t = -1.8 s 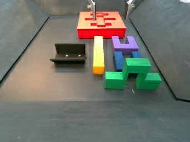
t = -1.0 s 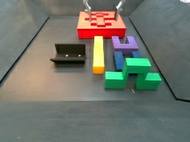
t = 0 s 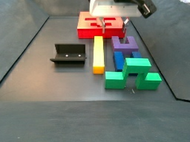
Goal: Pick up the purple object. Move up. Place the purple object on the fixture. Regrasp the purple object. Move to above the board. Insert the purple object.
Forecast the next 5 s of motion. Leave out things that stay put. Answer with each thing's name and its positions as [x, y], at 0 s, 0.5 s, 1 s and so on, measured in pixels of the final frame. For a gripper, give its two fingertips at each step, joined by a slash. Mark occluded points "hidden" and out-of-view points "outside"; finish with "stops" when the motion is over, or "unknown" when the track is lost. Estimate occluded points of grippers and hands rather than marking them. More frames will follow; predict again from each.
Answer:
purple U-shaped block: [125, 45] [125, 45] [125, 45] [125, 45] [126, 45] [127, 45] [127, 45] [128, 45] [128, 43] [126, 38] [121, 32]
gripper: [103, 31]/[121, 31] [106, 36]/[124, 36] [107, 39]/[124, 38] [107, 40]/[124, 39] [107, 40]/[124, 40] [112, 40]/[120, 40] [112, 41]/[120, 41] [113, 41]/[121, 41] [113, 41]/[121, 41] [114, 31]/[123, 31] [104, 25]/[113, 26]

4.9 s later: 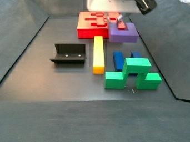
purple U-shaped block: [124, 33] [113, 26] [103, 19] [93, 13] [86, 20] [79, 32] [76, 36] [71, 41] [69, 45] [69, 46] [69, 46]
gripper: [107, 27]/[116, 28] [94, 16]/[104, 17] [84, 3]/[94, 3] outside/[86, 0] [69, 9]/[80, 10] [65, 18]/[76, 19] [61, 23]/[71, 23] [56, 30]/[66, 31] [53, 34]/[63, 35] [54, 35]/[64, 36] [46, 35]/[69, 37]

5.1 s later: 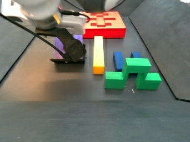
gripper: [45, 35]/[67, 37] [44, 37]/[66, 40] [47, 36]/[69, 39] [46, 35]/[67, 37] [47, 35]/[68, 36] [44, 34]/[65, 34] [46, 36]/[67, 36] [46, 37]/[67, 37] [47, 38]/[68, 38] [47, 38]/[69, 39] [52, 38]/[62, 38]

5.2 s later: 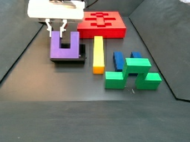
purple U-shaped block: [65, 45] [65, 45] [64, 40] [59, 23] [53, 0] hidden hidden hidden hidden hidden [101, 1]
gripper: [51, 37]/[61, 37] [50, 36]/[60, 36] [51, 37]/[61, 37] [42, 8]/[54, 9] outside outside outside outside outside outside outside

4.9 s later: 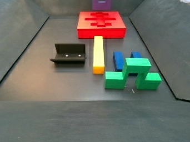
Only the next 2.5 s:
purple U-shaped block: [102, 1] [100, 4] [98, 5] [99, 6] [99, 7] [100, 9]
gripper: outside outside outside outside outside [89, 2]/[96, 1]

